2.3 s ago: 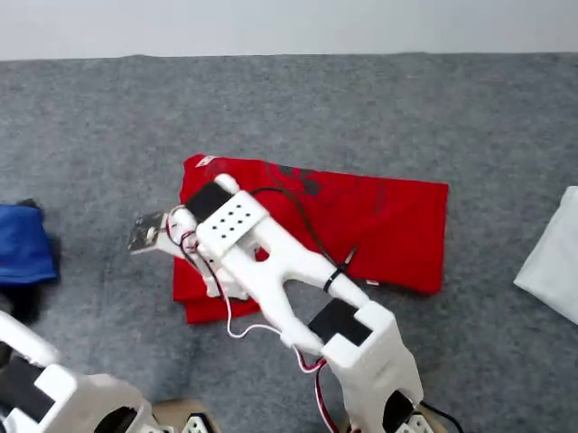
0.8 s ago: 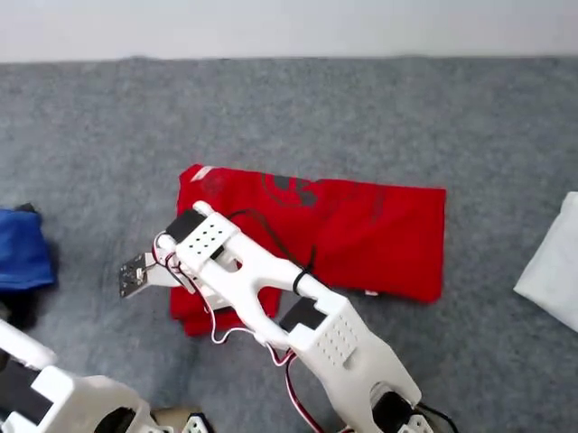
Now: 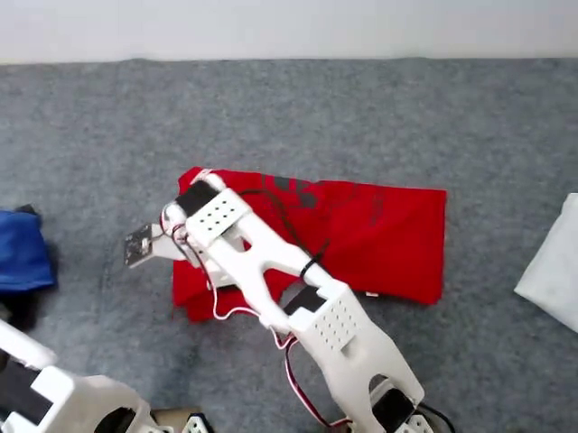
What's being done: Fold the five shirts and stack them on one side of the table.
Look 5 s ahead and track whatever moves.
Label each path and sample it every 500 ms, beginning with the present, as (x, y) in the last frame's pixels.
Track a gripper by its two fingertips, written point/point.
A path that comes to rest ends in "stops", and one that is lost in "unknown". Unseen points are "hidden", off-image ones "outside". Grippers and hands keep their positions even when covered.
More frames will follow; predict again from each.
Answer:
red shirt: (300, 240) (309, 233) (318, 230) (305, 236) (304, 237) (306, 237) (306, 237) (310, 234) (321, 229) stops
right gripper: (229, 285)/(233, 278) (235, 251)/(238, 244) (258, 229)/(262, 222) (275, 220)/(294, 204) (249, 233)/(267, 209) (225, 290)/(241, 262) (222, 296)/(231, 278) (233, 260)/(238, 253) (258, 224)/(263, 217) (274, 209)/(280, 203) (269, 208)/(276, 202)

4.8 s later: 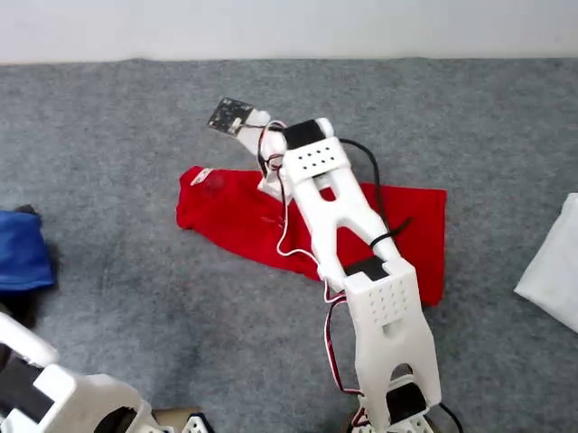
left gripper: outside outside outside outside (5, 245)/(20, 244) (16, 239)/(31, 238) (34, 229)/(49, 228) (35, 230)/(49, 228) (32, 233)/(45, 231) (29, 236)/(42, 235) (29, 236)/(42, 235)
right gripper: (284, 200)/(291, 194) (247, 220)/(254, 213) (294, 200)/(302, 195) (242, 213)/(248, 206) (210, 224)/(215, 217) (237, 207)/(247, 200) (291, 179)/(309, 172) (332, 195)/(358, 191) (370, 222)/(403, 222) (408, 250)/(449, 253) (416, 248)/(443, 250)

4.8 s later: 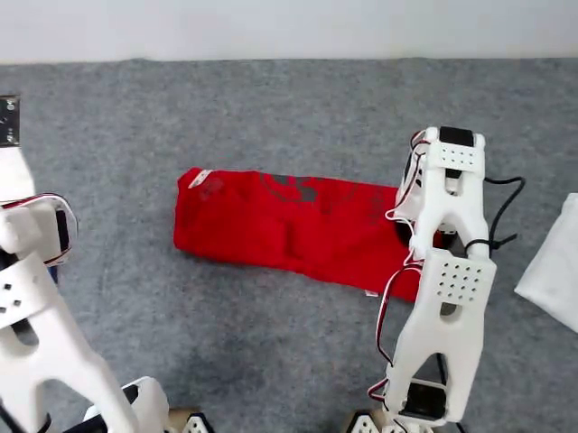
red shirt: (315, 230) (320, 230) (368, 232) (366, 231) (323, 223) (314, 222) (304, 221) (300, 220) stops
right gripper: (409, 250)/(447, 253) (427, 245)/(436, 247) (480, 247)/(488, 250) (452, 215)/(460, 216) (358, 198)/(365, 197) (316, 200)/(323, 197) (275, 202)/(282, 197) (282, 196)/(295, 188) (303, 214)/(316, 207) (268, 223)/(277, 216) (277, 209)/(286, 202)

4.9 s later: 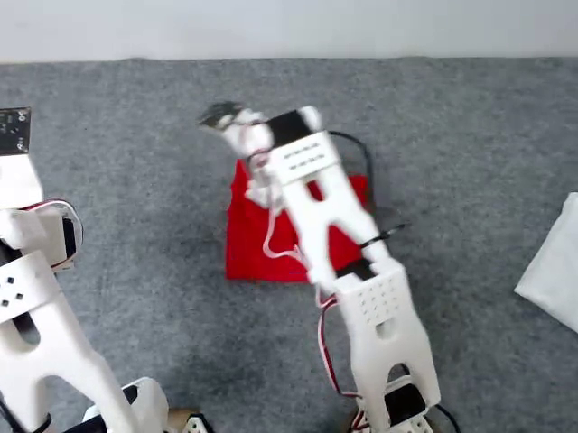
right gripper: (273, 207)/(282, 200) (293, 216)/(303, 210) (281, 213)/(290, 206) (268, 209)/(278, 202) (256, 205)/(266, 198) (251, 191)/(259, 184) (255, 182)/(265, 174) (266, 186)/(283, 175) (300, 224)/(343, 216) (315, 245)/(363, 242) (318, 252)/(346, 250)

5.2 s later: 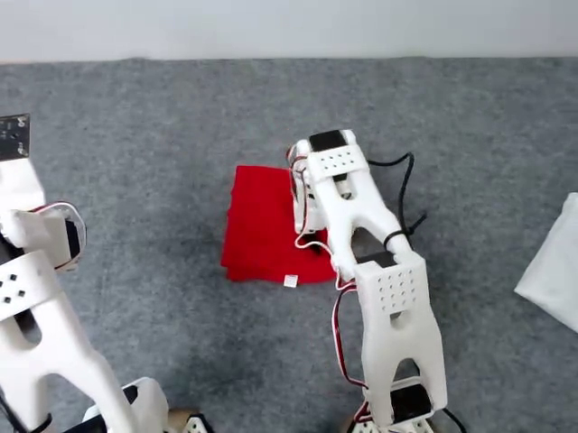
red shirt: (293, 225) (332, 215) (372, 205) (388, 203) (388, 204) (388, 204) (388, 204) (388, 204) (386, 205) (383, 205) (405, 212)
right gripper: (320, 253)/(334, 251) (367, 232)/(379, 229) (414, 212)/(423, 208) (433, 196)/(448, 189) (421, 187)/(452, 185) (414, 186)/(454, 201) (395, 196)/(443, 229) (381, 204)/(429, 240) (379, 209)/(420, 237) (382, 215)/(406, 230) (415, 220)/(425, 226)

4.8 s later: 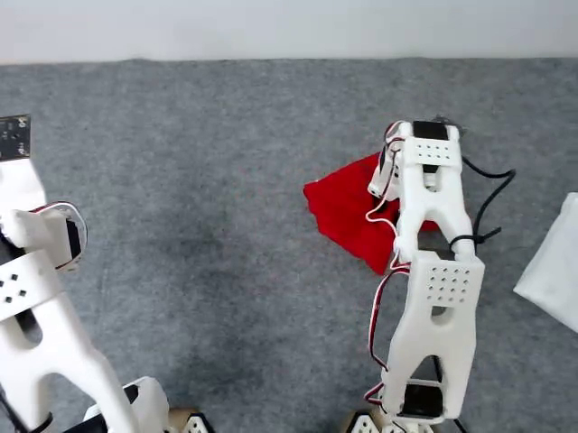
red shirt: (384, 205) (437, 224) (512, 226) (545, 237) (564, 254) (569, 259) stops
right gripper: (389, 218)/(400, 226) (454, 222)/(463, 226) (527, 227)/(535, 232) outside outside outside outside outside outside outside outside

